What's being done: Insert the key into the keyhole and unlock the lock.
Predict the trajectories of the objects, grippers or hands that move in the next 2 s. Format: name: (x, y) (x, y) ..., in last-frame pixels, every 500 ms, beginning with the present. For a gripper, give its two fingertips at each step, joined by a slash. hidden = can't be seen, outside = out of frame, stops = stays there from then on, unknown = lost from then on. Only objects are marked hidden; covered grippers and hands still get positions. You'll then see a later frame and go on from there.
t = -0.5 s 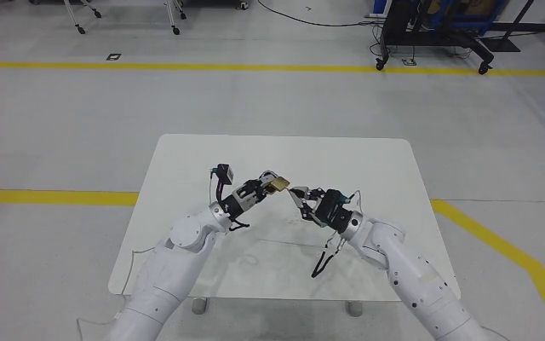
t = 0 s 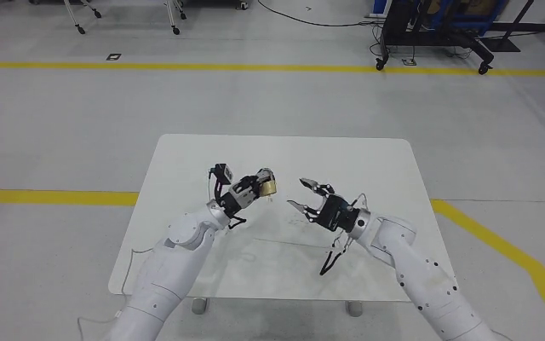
brass padlock: (267, 182) (281, 202) (292, 217) stops
small silver key: (270, 197) (286, 214) (299, 227) stops
robot's left gripper: (272, 171)/(272, 171) (289, 200)/(290, 199) (292, 212)/(292, 212) (271, 205)/(293, 186) (222, 186)/(256, 188)
robot's right gripper: (287, 202)/(300, 178) (330, 197)/(368, 154) (330, 197)/(368, 154) (330, 197)/(368, 154) (339, 188)/(381, 148)

